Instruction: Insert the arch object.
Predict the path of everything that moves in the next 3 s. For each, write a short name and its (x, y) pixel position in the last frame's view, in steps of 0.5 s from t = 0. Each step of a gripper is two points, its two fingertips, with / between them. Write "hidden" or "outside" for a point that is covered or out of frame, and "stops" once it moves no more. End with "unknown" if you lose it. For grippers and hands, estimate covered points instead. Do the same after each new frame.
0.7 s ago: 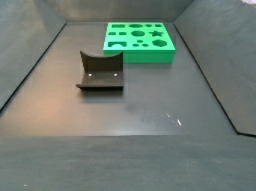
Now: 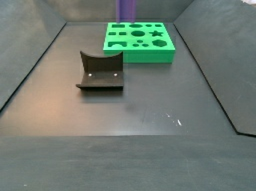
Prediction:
purple arch peg: (126, 8) (119, 17) (115, 21) (115, 21) (117, 23) (117, 26) (118, 30)
robot gripper: outside (106, 4)/(130, 4) (101, 12)/(126, 11) (103, 12)/(127, 11) (104, 17)/(128, 17) (106, 23)/(129, 22) (107, 28)/(129, 27)

